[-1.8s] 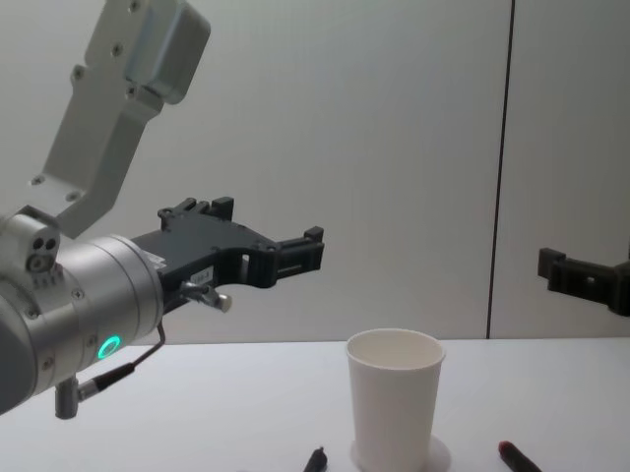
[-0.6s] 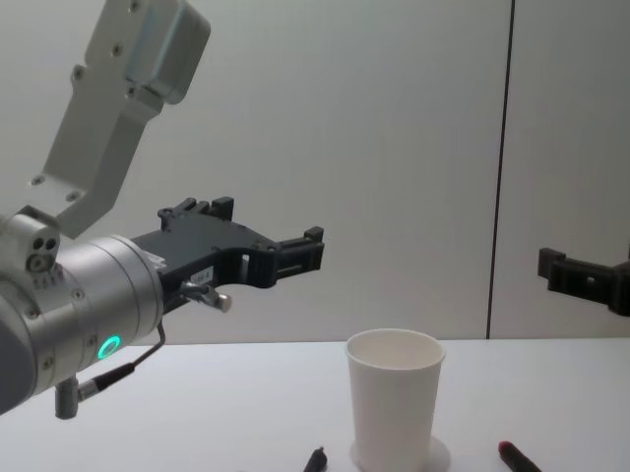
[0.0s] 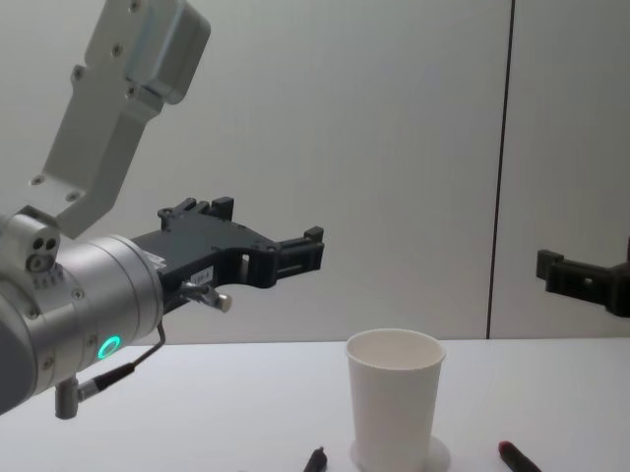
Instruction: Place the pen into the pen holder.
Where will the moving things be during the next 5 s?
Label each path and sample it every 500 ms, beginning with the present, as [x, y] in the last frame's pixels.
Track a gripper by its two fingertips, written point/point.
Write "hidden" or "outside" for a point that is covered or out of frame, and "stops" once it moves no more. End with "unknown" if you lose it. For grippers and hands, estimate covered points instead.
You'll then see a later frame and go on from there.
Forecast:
black marker with red ends: [522, 461] [522, 461] [522, 461] [522, 461] [522, 461] [522, 461] [520, 465] [527, 465] [533, 450] [529, 380] [512, 298]
right gripper: [542, 262]/[628, 250] [528, 307]/[618, 297] [513, 357]/[602, 348] [495, 408]/[581, 400] [491, 455]/[569, 445] [496, 470]/[571, 470] [519, 470]/[557, 470] [518, 464]/[546, 461] [516, 442]/[535, 435] [505, 362]/[526, 353] [488, 278]/[509, 268]

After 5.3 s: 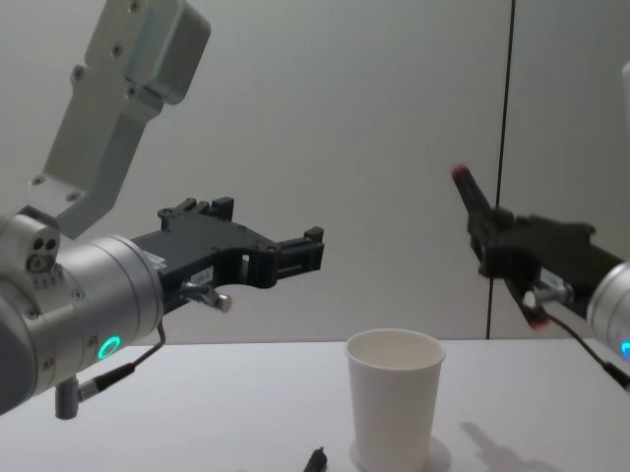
black marker with red ends: [499, 247] [453, 207] [423, 265] [393, 323] [376, 361] [380, 370] [384, 379] [388, 385] stops
left gripper: [225, 205]/[316, 235] [225, 205]/[316, 235] [225, 205]/[316, 235] [225, 205]/[316, 235] [225, 205]/[316, 235] [225, 205]/[316, 235] [225, 205]/[316, 235] [225, 205]/[316, 235] [225, 205]/[316, 235] [224, 209]/[314, 239] [216, 229]/[307, 256]
right gripper: [476, 226]/[497, 216] [433, 186]/[454, 177] [399, 212]/[423, 203] [365, 238]/[393, 229] [350, 247]/[386, 239] [362, 232]/[414, 225] [375, 216]/[442, 211] [410, 204]/[488, 203] [478, 214]/[563, 221] [532, 239]/[618, 248] [550, 248]/[623, 256]

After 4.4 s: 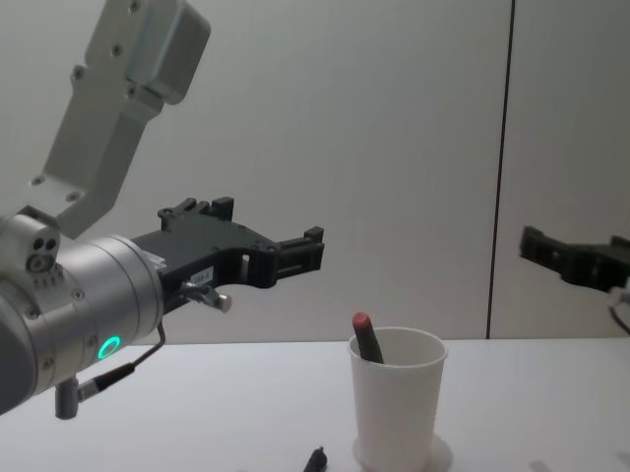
left gripper: [225, 205]/[316, 235] [218, 225]/[308, 253] [210, 246]/[301, 271] [200, 290]/[291, 309] [204, 373]/[293, 387] [224, 432]/[312, 449] [232, 470]/[317, 470] [242, 470]/[323, 470] [252, 470]/[329, 470] [264, 470]/[311, 470] [277, 470]/[287, 470]
right gripper: [529, 237]/[617, 246] [546, 246]/[622, 255] [564, 256]/[627, 263] [575, 262]/[628, 268] stops

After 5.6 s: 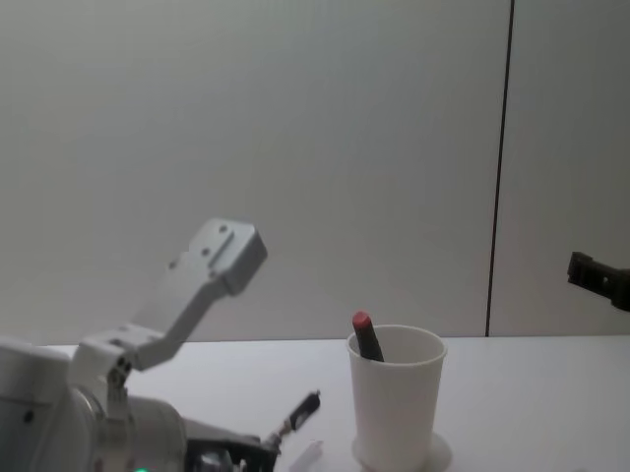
black and clear click pen: [273, 442] [228, 354] [238, 289] [248, 225] [288, 160] [350, 127] [414, 116] [449, 113] [464, 115] stops
left gripper: [257, 445]/[271, 451] [213, 358]/[229, 366] [220, 292]/[237, 301] [228, 227]/[245, 235] [263, 167]/[282, 176] [320, 142]/[339, 153] [379, 137]/[398, 151] [410, 137]/[429, 152] [423, 140]/[441, 155] stops
right gripper: [576, 263]/[628, 269] [576, 263]/[628, 269] [576, 263]/[628, 269] [576, 263]/[628, 269] [576, 263]/[628, 269] [574, 261]/[628, 268] [571, 258]/[628, 266] [567, 234]/[628, 247] [561, 197]/[628, 216] [572, 144]/[628, 174] [587, 87]/[625, 130]

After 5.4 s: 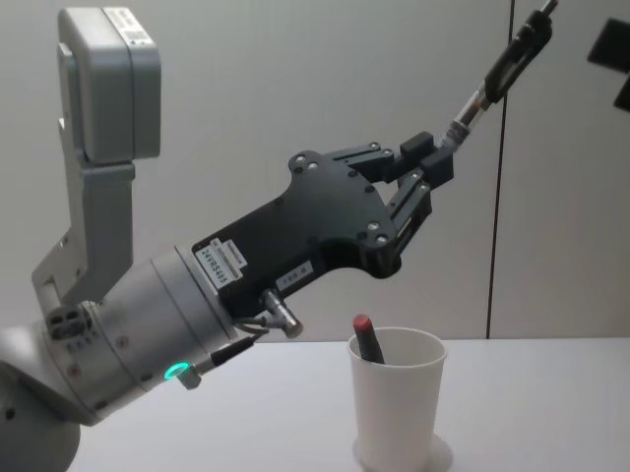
black and clear click pen: [470, 115] [470, 115] [470, 115] [470, 115] [472, 116] [485, 125] [500, 136] [515, 146] [507, 188] [473, 242] [424, 321]
left gripper: [428, 142]/[446, 157] [428, 142]/[446, 157] [428, 142]/[446, 157] [428, 142]/[446, 157] [425, 137]/[456, 162] [418, 132]/[467, 169] [409, 127]/[476, 176] [401, 122]/[486, 183] stops
right gripper: [600, 41]/[623, 95] [556, 16]/[592, 73] [513, 23]/[551, 71] [503, 35]/[530, 65] [503, 38]/[518, 56] [512, 51]/[524, 66] [522, 68]/[535, 81] [533, 84]/[545, 95] [520, 135]/[533, 142] [485, 186]/[499, 189] [443, 221]/[474, 217]

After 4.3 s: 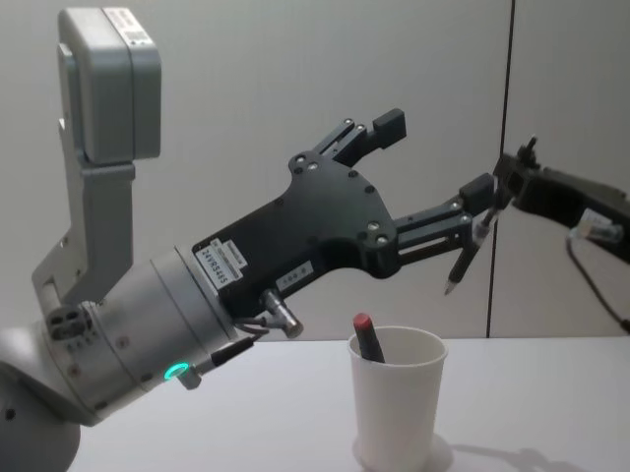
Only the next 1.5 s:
black and clear click pen: [489, 217] [448, 279] [389, 384] [389, 384]
right gripper: [502, 167]/[515, 173] [459, 215]/[476, 213] [418, 229]/[470, 223] [399, 236]/[468, 230]

